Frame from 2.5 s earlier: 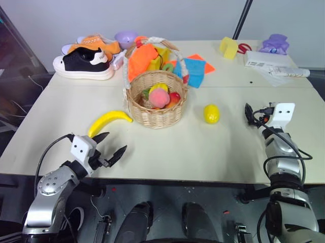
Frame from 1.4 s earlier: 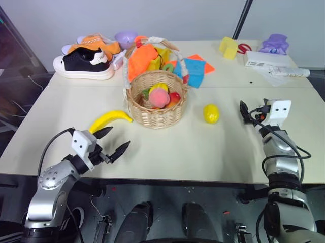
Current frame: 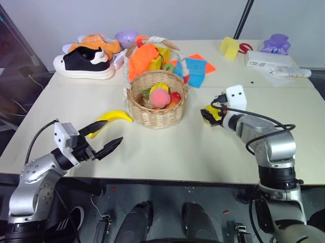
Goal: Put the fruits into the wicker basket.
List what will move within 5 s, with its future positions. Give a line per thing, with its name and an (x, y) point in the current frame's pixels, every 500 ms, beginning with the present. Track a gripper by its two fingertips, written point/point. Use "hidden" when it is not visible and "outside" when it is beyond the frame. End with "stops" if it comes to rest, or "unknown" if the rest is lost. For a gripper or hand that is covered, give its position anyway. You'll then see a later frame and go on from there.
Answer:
yellow lemon: (211, 114) (211, 114) (193, 101) (170, 84) (151, 79) (146, 91) (143, 100) stops
yellow banana: (108, 118) (108, 118) (108, 118) (108, 118) (108, 118) (108, 118) (108, 118) (108, 118) (108, 118) (108, 118) (112, 110)
left gripper: (108, 120)/(123, 137) (108, 121)/(124, 137) (104, 116)/(122, 131) (99, 109)/(118, 124) (95, 109)/(115, 121) (89, 111)/(111, 121) (84, 111)/(107, 120) (89, 113)/(108, 123) (93, 115)/(110, 126) (97, 117)/(112, 129) (101, 111)/(114, 120)
right gripper: (201, 110)/(214, 100) (200, 116)/(209, 104) (182, 104)/(194, 92) (160, 90)/(175, 77) (150, 88)/(168, 74) (166, 107)/(181, 90) (184, 124)/(198, 105) (183, 133)/(195, 112) (182, 142)/(192, 119) (180, 149)/(188, 124) (181, 146)/(190, 121)

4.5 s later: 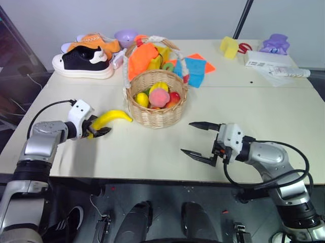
yellow lemon: (143, 100) (143, 100) (143, 100) (143, 100) (143, 100) (140, 100) (140, 100) (139, 99) (149, 94) (183, 89) (224, 93)
yellow banana: (108, 118) (112, 110) (116, 101) (137, 82) (149, 86) (149, 89) (149, 89) (148, 89) (160, 84) (195, 81) (240, 88)
wicker basket: (156, 93) (156, 93) (156, 93) (156, 93) (157, 92) (157, 93) (156, 93) (155, 93) (166, 87) (202, 84) (242, 93)
pink peach: (159, 98) (159, 98) (159, 98) (159, 98) (160, 97) (160, 98) (160, 98) (159, 98) (169, 94) (201, 92) (241, 99)
red-orange mango: (173, 100) (173, 100) (173, 100) (173, 100) (173, 99) (173, 100) (173, 100) (172, 100) (182, 98) (214, 99) (252, 108)
yellow ribbed fruit: (159, 90) (159, 90) (159, 90) (159, 90) (160, 89) (160, 89) (160, 89) (160, 90) (171, 86) (207, 85) (251, 95)
left gripper: (97, 117)/(112, 129) (101, 111)/(114, 120) (105, 105)/(116, 111) (128, 89)/(137, 92) (133, 76)/(151, 79) (121, 95)/(140, 104) (91, 104)/(111, 116) (82, 107)/(104, 119) (86, 106)/(107, 119) (105, 101)/(122, 114) (130, 99)/(142, 115)
right gripper: (180, 149)/(188, 124) (181, 146)/(190, 121) (182, 143)/(191, 119) (186, 124)/(201, 103) (186, 120)/(202, 100) (188, 120)/(204, 102) (184, 95)/(203, 80) (177, 77)/(193, 69) (192, 74)/(202, 72) (229, 74)/(239, 73) (272, 89)/(281, 88)

